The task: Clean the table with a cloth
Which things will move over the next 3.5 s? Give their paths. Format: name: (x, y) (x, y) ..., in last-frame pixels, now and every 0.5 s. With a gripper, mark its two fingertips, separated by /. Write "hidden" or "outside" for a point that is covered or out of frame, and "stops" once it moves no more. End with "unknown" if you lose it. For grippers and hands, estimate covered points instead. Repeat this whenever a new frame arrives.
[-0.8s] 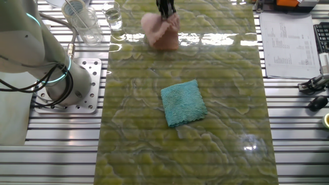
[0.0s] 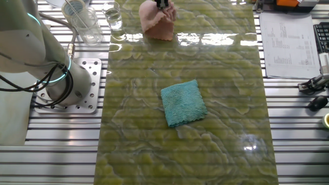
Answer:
pink cloth: (158, 20) (158, 22) (159, 23) (158, 23) (158, 23) (157, 13) hidden hidden
gripper: (159, 8)/(159, 8) (160, 7)/(160, 10) (160, 6)/(164, 18) (165, 27)/(168, 35) (170, 42)/(170, 42) (171, 41)/(171, 41) (171, 44)/(171, 44) (182, 67)/(182, 67)

